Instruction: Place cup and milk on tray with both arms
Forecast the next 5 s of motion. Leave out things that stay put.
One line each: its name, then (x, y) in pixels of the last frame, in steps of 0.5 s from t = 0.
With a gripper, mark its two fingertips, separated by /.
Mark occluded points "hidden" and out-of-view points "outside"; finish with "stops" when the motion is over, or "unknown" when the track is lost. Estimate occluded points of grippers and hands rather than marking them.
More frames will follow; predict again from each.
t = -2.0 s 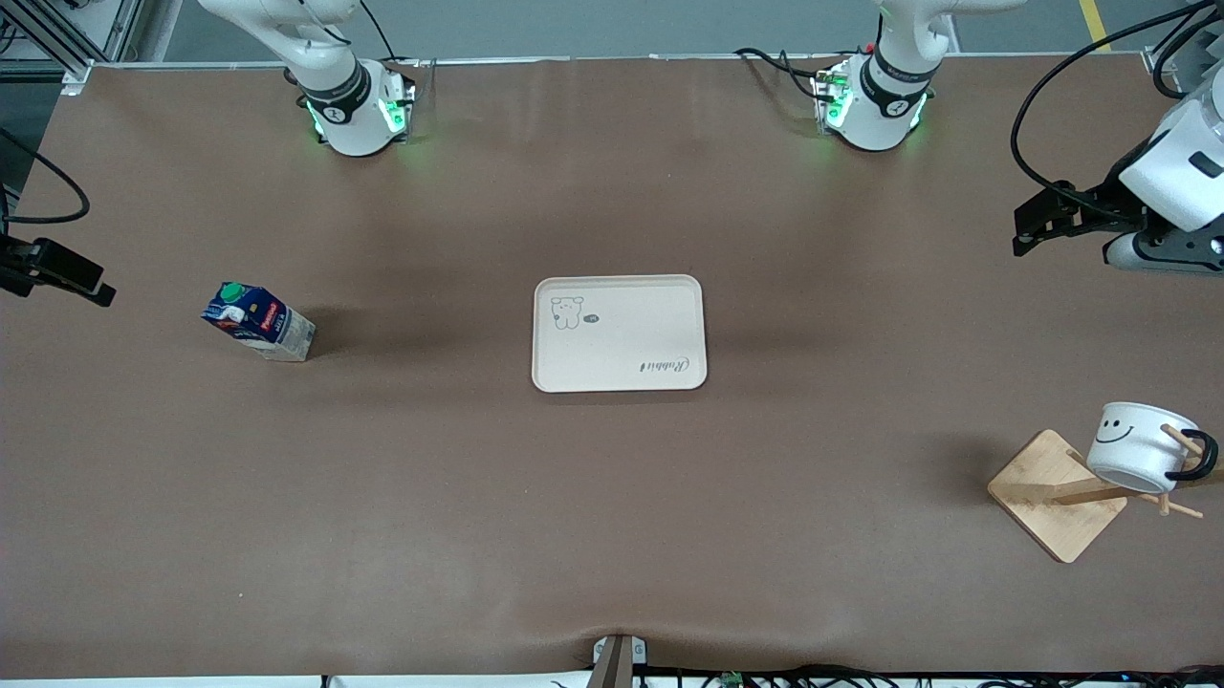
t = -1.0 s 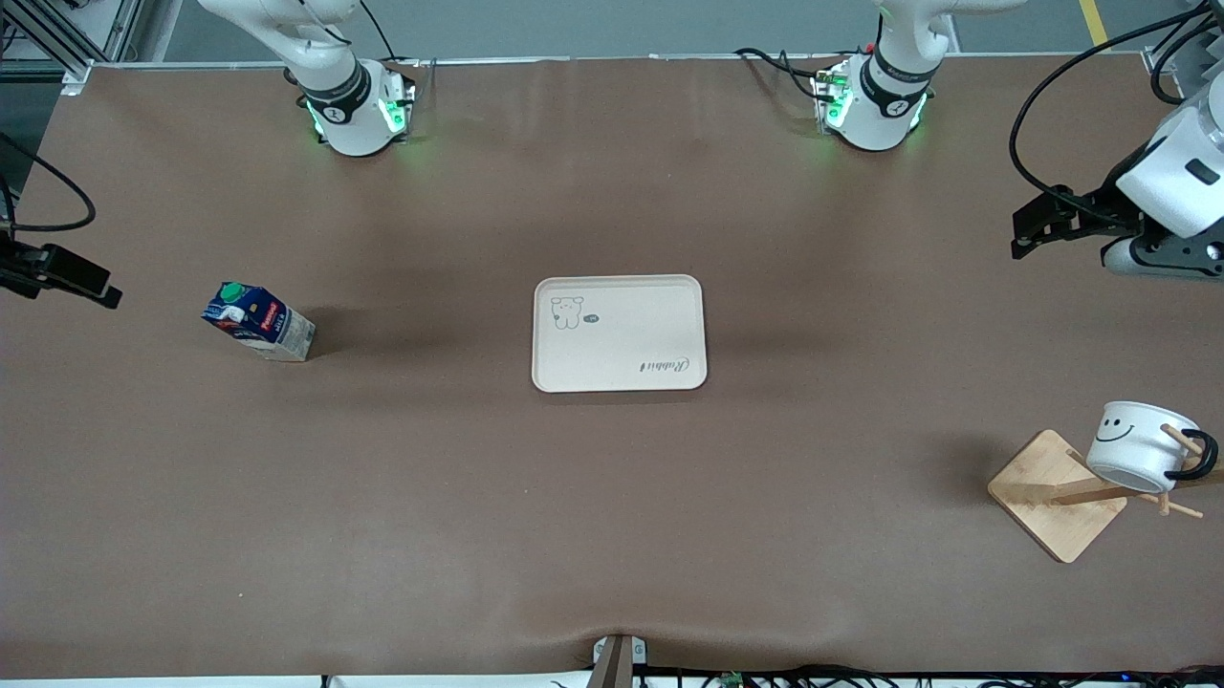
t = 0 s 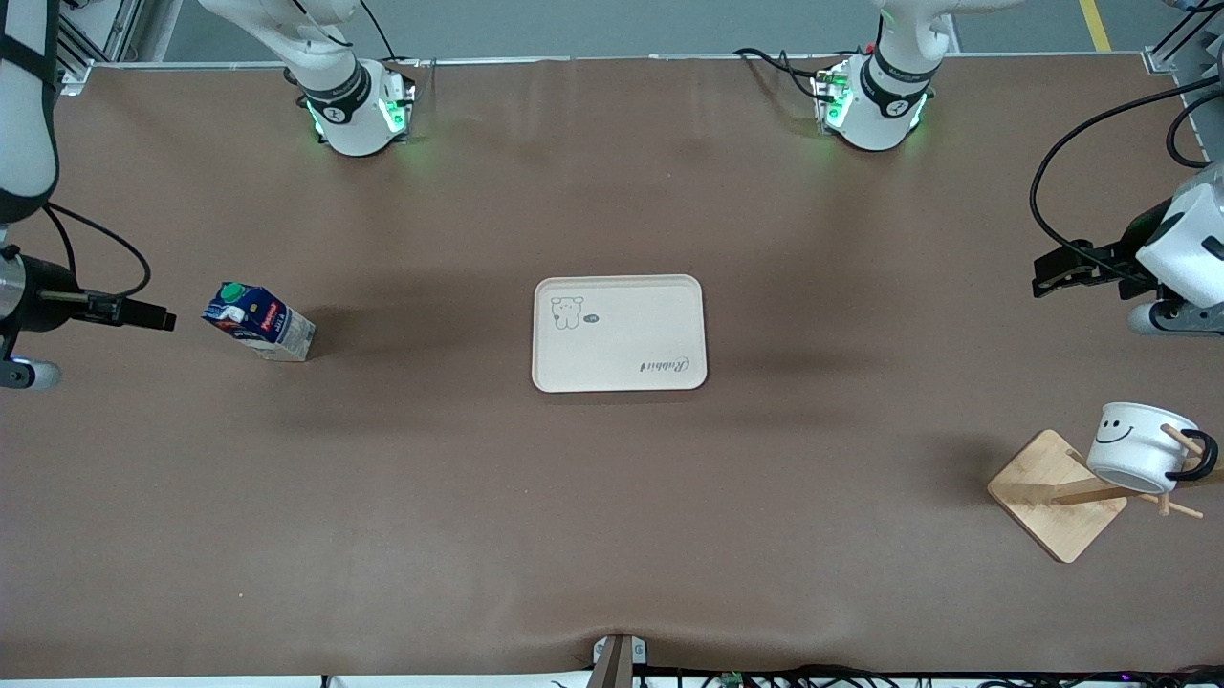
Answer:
blue and white milk carton: (258, 321) (258, 321) (258, 321) (258, 321) (258, 321) (258, 321) (259, 321) (257, 321) (244, 315) (292, 314) (287, 318)
white smiley mug with black handle: (1147, 447) (1147, 447) (1147, 447) (1147, 447) (1147, 447) (1147, 447) (1147, 447) (1149, 448) (1152, 447) (1148, 429) (1139, 423)
robot's left gripper: (1036, 287)/(1115, 289) (1065, 313)/(1142, 310) (1091, 348)/(1152, 338) (1091, 374)/(1149, 361) (1101, 380)/(1153, 364) (1120, 400)/(1172, 382) (1123, 423)/(1173, 405) (1111, 435)/(1145, 422) (1112, 435)/(1120, 432) (1109, 436)/(1112, 435) (1104, 428)/(1108, 427)
robot's right gripper: (107, 312)/(171, 322) (95, 320)/(158, 333) (91, 320)/(154, 333) (93, 318)/(156, 331) (155, 305)/(212, 317) (189, 293)/(241, 305) (201, 293)/(252, 304) (222, 301)/(257, 309) (182, 286)/(214, 293) (255, 282)/(288, 290) (244, 291)/(277, 301)

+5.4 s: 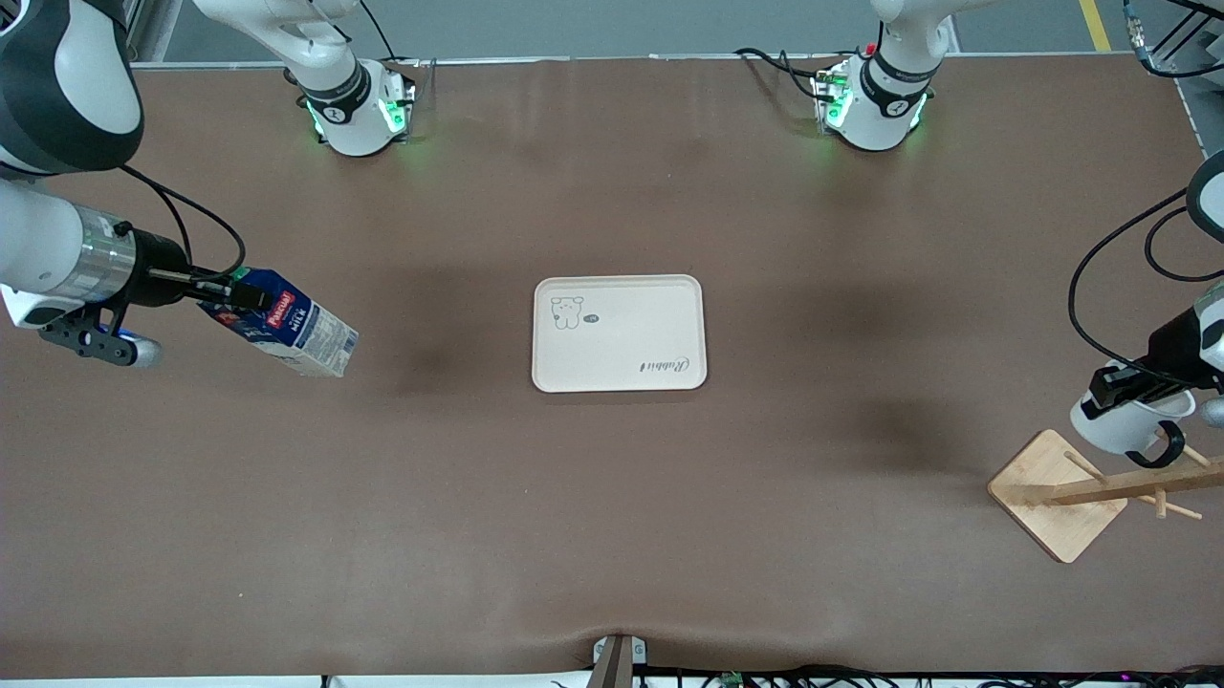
blue and white milk carton: (283, 321) (284, 320) (292, 314) (300, 309) (303, 307) (320, 301) (347, 293) (391, 292) (480, 301) (559, 313) (563, 315)
white smiley mug with black handle: (1132, 419) (1083, 404) (993, 392) (846, 371) hidden hidden hidden hidden hidden hidden (671, 325)
robot's left gripper: (1087, 411)/(1090, 411) (1049, 393)/(1052, 393) (965, 377)/(969, 377) (800, 349)/(804, 349) (711, 337)/(715, 336) (658, 330)/(661, 329) (643, 332)/(646, 330) (645, 333)/(648, 331) (629, 343)/(659, 329) (647, 368)/(694, 342) (758, 392)/(809, 359)
robot's right gripper: (237, 291)/(270, 300) (237, 291)/(270, 300) (245, 283)/(278, 291) (255, 280)/(288, 288) (256, 280)/(288, 287) (270, 275)/(303, 282) (307, 264)/(340, 274) (342, 262)/(376, 273) (457, 267)/(488, 281) (538, 279)/(568, 291) (537, 274)/(574, 288)

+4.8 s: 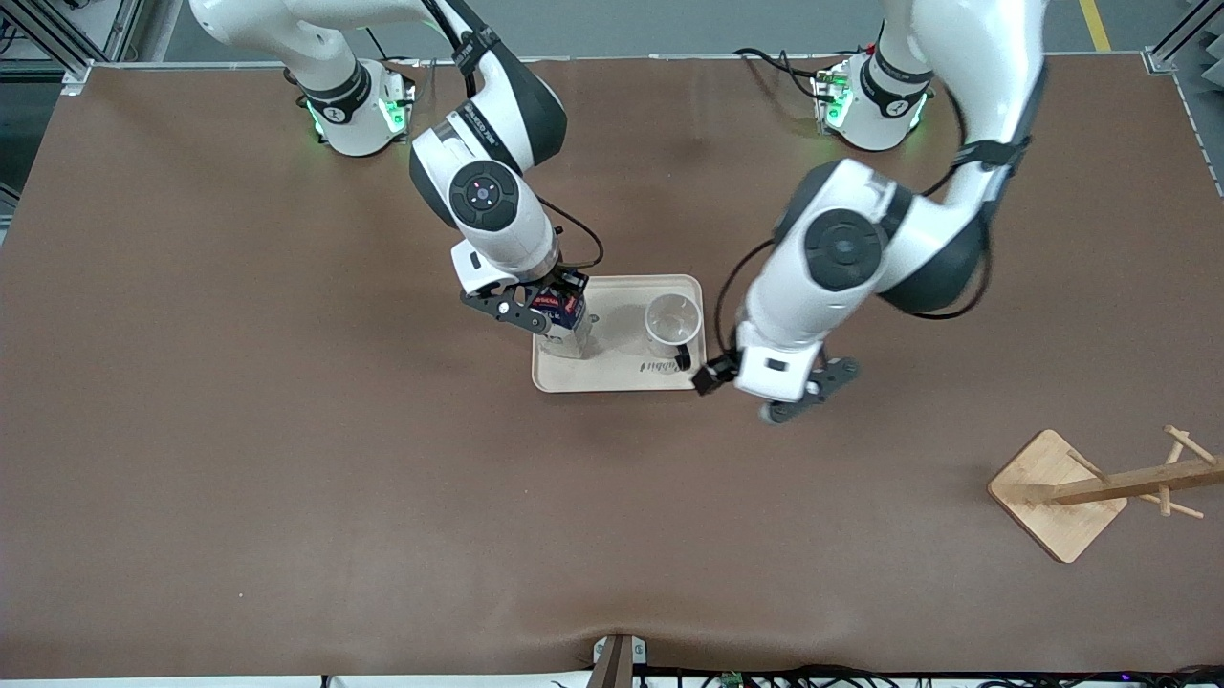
robot's left gripper: (705, 381)/(755, 351) (829, 397)/(882, 364) (940, 367)/(999, 336) (1000, 360)/(1063, 334) (1005, 340)/(1071, 313) (1005, 332)/(1077, 316) (1016, 333)/(1090, 318) (1028, 307)/(1110, 294) (1037, 294)/(1121, 287) (1044, 281)/(1131, 279) (1032, 270)/(1115, 268)
robot's right gripper: (539, 280)/(567, 290) (535, 264)/(586, 282) (534, 266)/(584, 284) (483, 236)/(542, 257) (305, 253)/(369, 282) (120, 289)/(182, 302) (117, 273)/(181, 282) (85, 271)/(149, 282) stops

